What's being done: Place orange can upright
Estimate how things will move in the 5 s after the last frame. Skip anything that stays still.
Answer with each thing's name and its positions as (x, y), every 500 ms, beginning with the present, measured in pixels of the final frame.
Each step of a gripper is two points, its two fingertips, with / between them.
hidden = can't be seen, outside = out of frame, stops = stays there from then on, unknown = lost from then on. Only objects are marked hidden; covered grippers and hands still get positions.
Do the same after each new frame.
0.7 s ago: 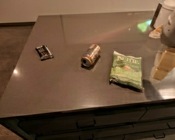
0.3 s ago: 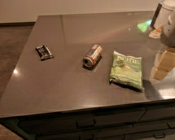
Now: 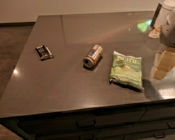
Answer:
robot gripper: (149, 36)/(153, 81) (144, 34)/(150, 77) (132, 33)/(142, 73) (116, 33)/(132, 68) (100, 32)/(121, 64) (92, 33)/(116, 62) (86, 36)/(112, 62) (81, 39)/(110, 62) (77, 43)/(107, 64) (75, 49)/(104, 66) (79, 52)/(97, 64)

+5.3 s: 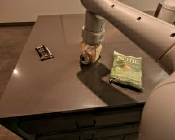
orange can: (90, 54) (90, 50) (89, 47) (87, 45) (84, 45) (81, 46) (76, 47) (72, 48) (68, 48) (68, 49) (67, 49)
robot gripper: (81, 52)/(94, 62) (81, 47)/(92, 58) (81, 41)/(90, 53) (78, 39)/(85, 52) (76, 40)/(81, 51) (73, 41)/(76, 51) (70, 42)/(71, 51) (67, 42)/(66, 50) (64, 42)/(62, 50) (63, 42)/(61, 50) (63, 42)/(60, 50)

